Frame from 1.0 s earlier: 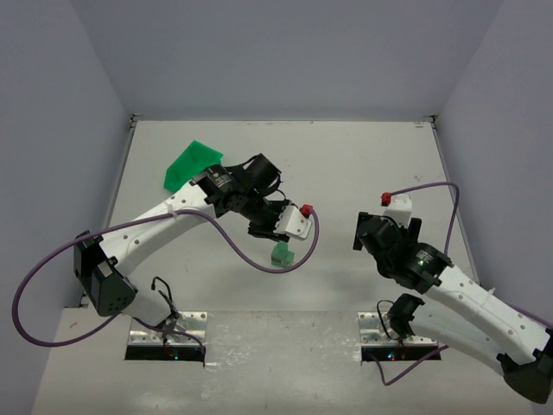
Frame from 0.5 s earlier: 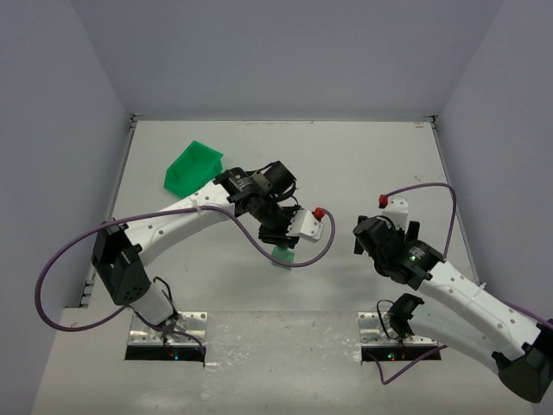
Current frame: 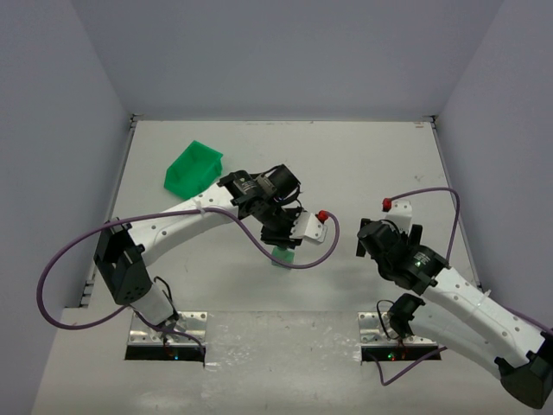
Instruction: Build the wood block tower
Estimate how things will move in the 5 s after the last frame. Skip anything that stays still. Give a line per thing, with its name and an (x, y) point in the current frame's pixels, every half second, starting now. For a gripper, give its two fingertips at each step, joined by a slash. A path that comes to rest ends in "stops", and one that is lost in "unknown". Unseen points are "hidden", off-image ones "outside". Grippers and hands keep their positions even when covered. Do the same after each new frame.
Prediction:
robot's left gripper: (291, 239)/(288, 246) (288, 240)/(285, 247) (288, 242)/(286, 249) (288, 241)/(286, 248) (287, 241)/(285, 248) (287, 239)/(284, 249) (287, 237)/(282, 252) (285, 238)/(279, 254) stops

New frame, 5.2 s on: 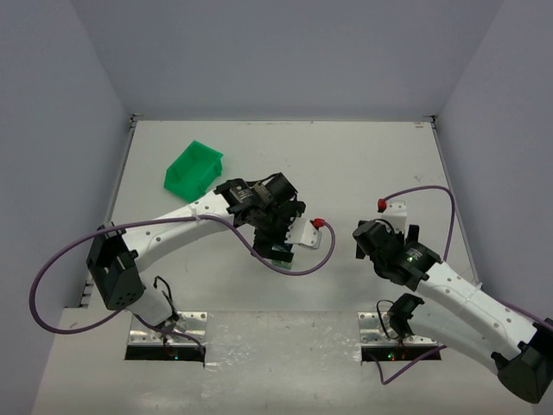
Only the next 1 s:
robot's left gripper: (285, 224)/(274, 255) (293, 156)/(300, 196) (230, 153)/(264, 154)

